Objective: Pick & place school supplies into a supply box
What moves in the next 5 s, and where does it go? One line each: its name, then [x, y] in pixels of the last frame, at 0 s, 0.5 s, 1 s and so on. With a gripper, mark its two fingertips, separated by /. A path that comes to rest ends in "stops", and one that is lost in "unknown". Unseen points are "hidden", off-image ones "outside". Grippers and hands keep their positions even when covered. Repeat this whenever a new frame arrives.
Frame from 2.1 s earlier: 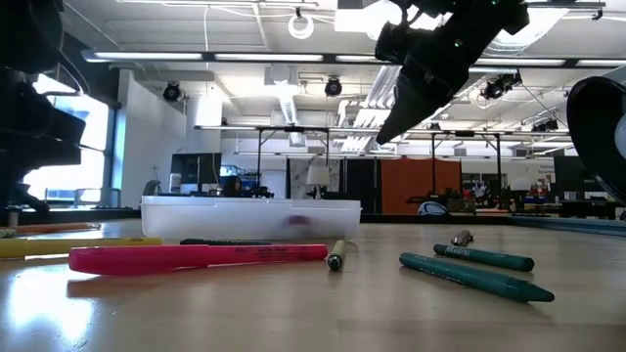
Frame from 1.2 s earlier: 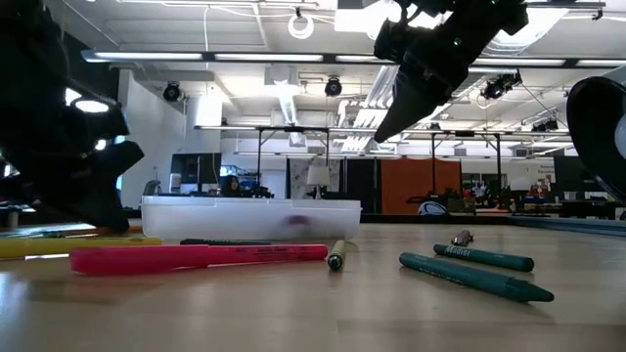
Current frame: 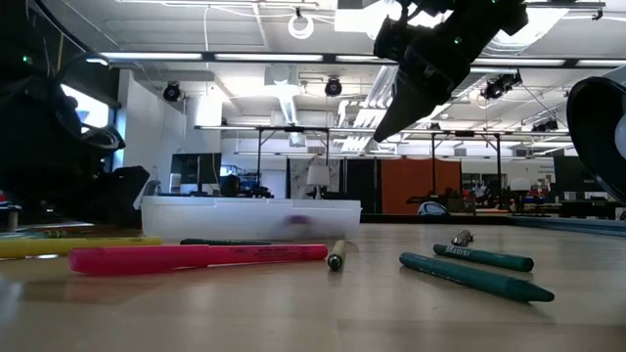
orange pen: [90, 228] [90, 228] [102, 218] [165, 141] [209, 163] [230, 183] [249, 203] hidden hidden hidden hidden
robot's left gripper: [118, 237]/[129, 239] [128, 238]/[136, 239] [140, 217]/[143, 218] [198, 139]/[199, 139] [277, 189]/[279, 190] [296, 211]/[299, 211] [295, 209]/[302, 211] [311, 195]/[317, 194] [314, 193]/[320, 192] [321, 185]/[328, 182] [314, 170]/[322, 169]
robot's right gripper: [375, 139]/[375, 139] [375, 139]/[375, 139] [376, 140]/[376, 140] [376, 140]/[376, 140] [381, 144]/[381, 144] [384, 143]/[384, 143] [384, 135]/[384, 135] [437, 171]/[429, 171] [487, 215]/[461, 214] [465, 233]/[440, 230] [463, 258]/[441, 255]

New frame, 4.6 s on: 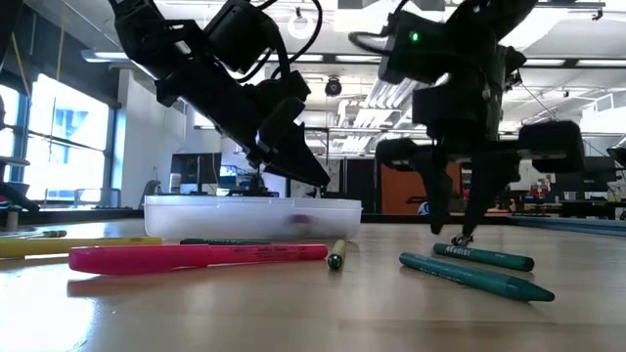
dark brown pen: [463, 238] [455, 238] [430, 219] [353, 147] [287, 144] [288, 191] hidden hidden hidden hidden hidden
robot's left gripper: [321, 184]/[328, 181] [305, 158]/[314, 157] [231, 112]/[242, 115] [223, 114]/[234, 117] [223, 115]/[234, 118] [222, 115]/[233, 118] [219, 122]/[229, 125] [104, 142]/[106, 141] [31, 110]/[36, 108] outside outside
robot's right gripper: [465, 240]/[440, 237] [457, 256]/[440, 253] [432, 236]/[428, 236] [328, 147]/[328, 147] [273, 136]/[273, 136] [265, 208]/[264, 206] [265, 188]/[264, 182] [275, 157]/[275, 151] [287, 170]/[288, 165] [285, 168]/[286, 164] [276, 160]/[278, 157]

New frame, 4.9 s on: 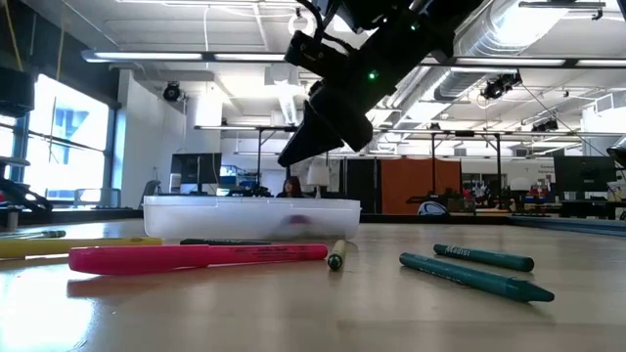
grey-green pen: [20, 235] [20, 235] [20, 235] [25, 234] [57, 231] [42, 230] [40, 230] [37, 230] [53, 139] [152, 120] [255, 175]
robot's left gripper: outside outside [3, 237]/[9, 238] [30, 248]/[34, 248] [88, 234]/[88, 234] [104, 237]/[119, 239] [113, 239]/[121, 239] [122, 231]/[125, 231] [159, 141]/[161, 139] [276, 150]/[277, 149] [321, 198]/[324, 198]
robot's right gripper: [280, 163]/[281, 159] [268, 154]/[270, 152] [266, 154]/[267, 153] [267, 154]/[267, 153] [267, 154]/[267, 153] [267, 155]/[268, 154] [270, 159]/[271, 157] [270, 159]/[271, 157] [268, 133]/[268, 132] [335, 83]/[331, 86] [349, 103]/[343, 106]

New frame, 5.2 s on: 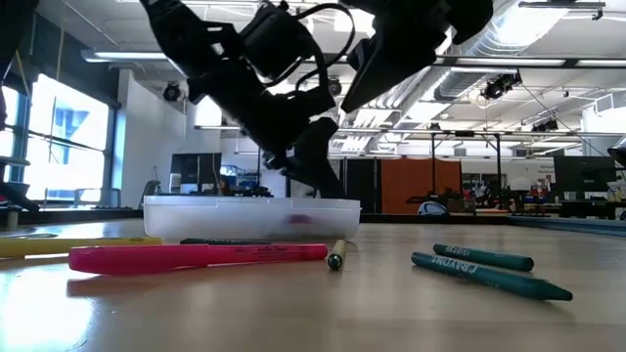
green crayon: [483, 257] [483, 257] [483, 257] [483, 257] [485, 257] [499, 255] [544, 246] [570, 241] [608, 242] [618, 245] [623, 247]
robot's left gripper: [336, 192]/[342, 192] [299, 134]/[304, 136] [254, 66]/[258, 67] [253, 53]/[257, 55] [251, 53]/[255, 55] [251, 53]/[255, 55] [251, 53]/[255, 56] [251, 55]/[255, 57] [240, 78]/[242, 82] stops
robot's right gripper: [350, 105]/[345, 109] [391, 140]/[387, 147] [438, 197]/[437, 202] [435, 233]/[437, 235] [456, 256]/[460, 257] [473, 243]/[474, 242] [485, 228]/[485, 224] [526, 241]/[524, 236] [507, 189]/[507, 186] [618, 249]/[624, 250] [547, 225]/[544, 226]

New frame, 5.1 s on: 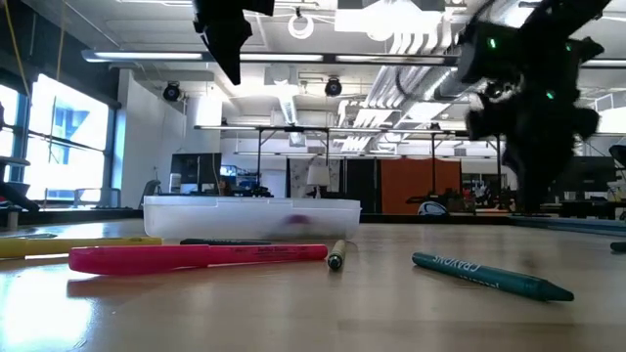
green crayon: [624, 247] [624, 247] hidden hidden hidden hidden [406, 150] [299, 180] [272, 212] hidden hidden
robot's left gripper: [236, 82]/[239, 86] [234, 84]/[237, 88] [233, 85]/[236, 88] [234, 85]/[238, 88] [234, 85]/[238, 88] [235, 85]/[238, 88] [235, 84]/[238, 88] [203, 62]/[207, 66] [100, 96]/[101, 93] outside outside
robot's right gripper: [529, 213]/[526, 214] [595, 214]/[582, 216] outside outside outside/[623, 259] outside/[624, 259] [378, 133]/[378, 133] [255, 182]/[255, 182] [257, 198]/[257, 194] [279, 174]/[277, 167] [274, 170]/[270, 164]

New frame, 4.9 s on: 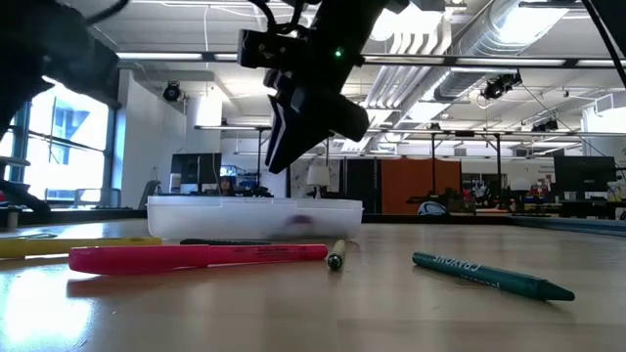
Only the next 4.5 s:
robot's left gripper: outside outside outside/[8, 269] [26, 255]/[56, 258] [55, 246]/[57, 247] [121, 191]/[122, 192] [109, 92]/[125, 94] outside [49, 213]/[78, 215] [53, 212]/[82, 215]
robot's right gripper: [274, 171]/[271, 164] [274, 171]/[271, 164] [275, 171]/[271, 165] [268, 171]/[264, 165] [258, 166]/[255, 160] [296, 181]/[289, 175] [321, 177]/[313, 170] [322, 175]/[315, 168] [319, 174]/[313, 167] [311, 173]/[305, 167]

